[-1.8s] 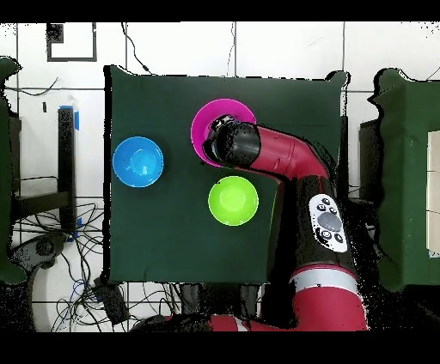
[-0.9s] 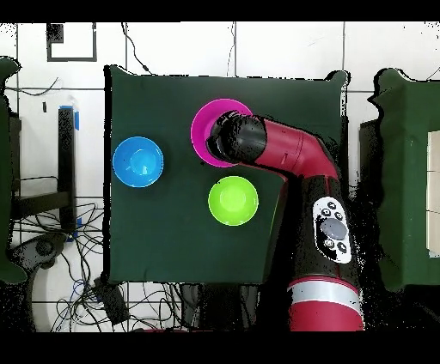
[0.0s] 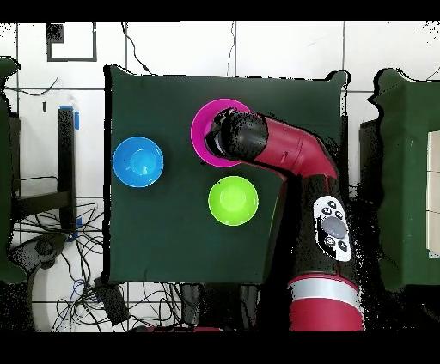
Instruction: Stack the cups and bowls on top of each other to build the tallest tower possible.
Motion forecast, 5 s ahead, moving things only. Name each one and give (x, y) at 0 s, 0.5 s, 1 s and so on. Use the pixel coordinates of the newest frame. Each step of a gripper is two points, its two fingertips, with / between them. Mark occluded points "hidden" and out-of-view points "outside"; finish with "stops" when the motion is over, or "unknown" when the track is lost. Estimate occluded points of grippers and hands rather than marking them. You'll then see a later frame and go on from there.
gripper: (234, 122)/(242, 134) (230, 118)/(239, 130) (223, 108)/(232, 121) (220, 103)/(228, 116) (219, 109)/(227, 121) (223, 111)/(231, 123) (226, 112)/(235, 125) (227, 109)/(236, 122) (229, 110)/(237, 124) (240, 113)/(248, 127) (246, 117)/(253, 130)

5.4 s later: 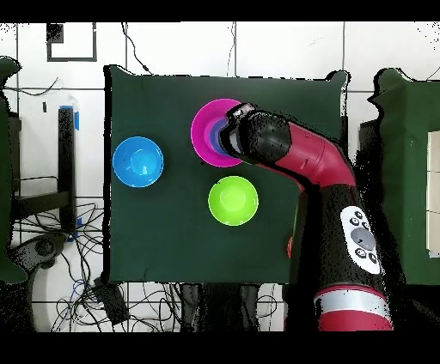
gripper: (243, 115)/(251, 128) (239, 114)/(246, 127) (239, 111)/(247, 124) (241, 105)/(249, 118) (240, 105)/(248, 118) (235, 100)/(242, 113) (233, 104)/(236, 109) (233, 106)/(233, 106) (233, 107)/(233, 107) (233, 110)/(233, 110) (242, 111)/(242, 111)

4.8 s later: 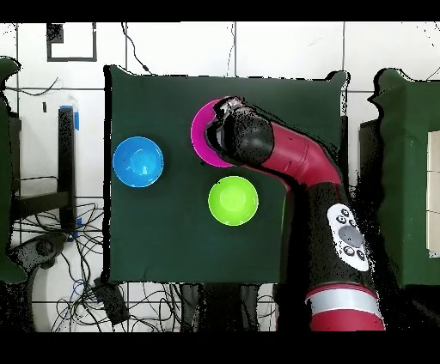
gripper: (236, 112)/(236, 112) (247, 112)/(247, 112) (251, 115)/(251, 115) (249, 117)/(249, 117) (241, 121)/(241, 121) (233, 121)/(233, 121) (231, 122)/(231, 122) (231, 124)/(231, 124) (233, 134)/(233, 134) (243, 137)/(243, 137) (252, 135)/(252, 135)

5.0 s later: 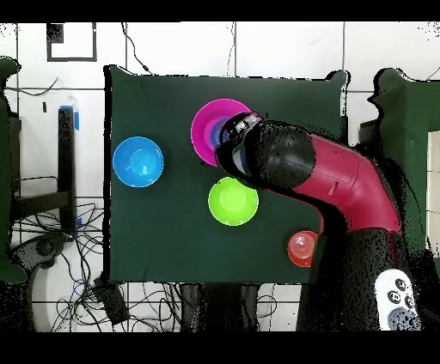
gripper: (252, 135)/(252, 135) (257, 138)/(257, 138) (252, 159)/(252, 159) (258, 187)/(258, 187) (280, 202)/(280, 202) (264, 199)/(264, 199) (244, 189)/(244, 189) (233, 183)/(240, 197) (230, 180)/(237, 193) (217, 166)/(223, 179) (185, 167)/(191, 181)

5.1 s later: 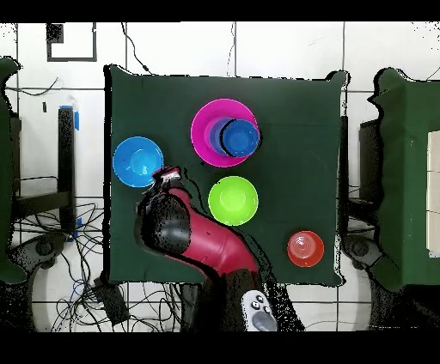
gripper: (175, 169)/(180, 183) (167, 171)/(172, 185) (200, 173)/(202, 187) (215, 174)/(217, 188) (213, 175)/(215, 188) (207, 174)/(210, 187) (215, 176)/(219, 188) (219, 178)/(225, 190) (208, 186)/(214, 197) (196, 197)/(203, 207) (204, 204)/(211, 214)

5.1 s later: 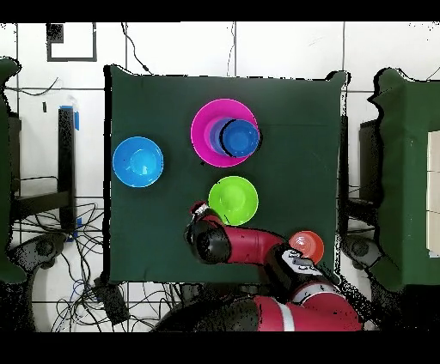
lime green bowl: (233, 201) (235, 200) (236, 200) (237, 198) (242, 190) (245, 187) (245, 187) (246, 186) (250, 184) (249, 192) (243, 208)
gripper: (205, 204)/(212, 214) (214, 209)/(221, 218) (211, 213)/(219, 222) (211, 209)/(220, 218) (216, 196)/(225, 204) (219, 193)/(228, 201) (217, 192)/(227, 201) (217, 190)/(226, 199) (230, 190)/(239, 199) (248, 192)/(257, 202) (248, 191)/(257, 202)

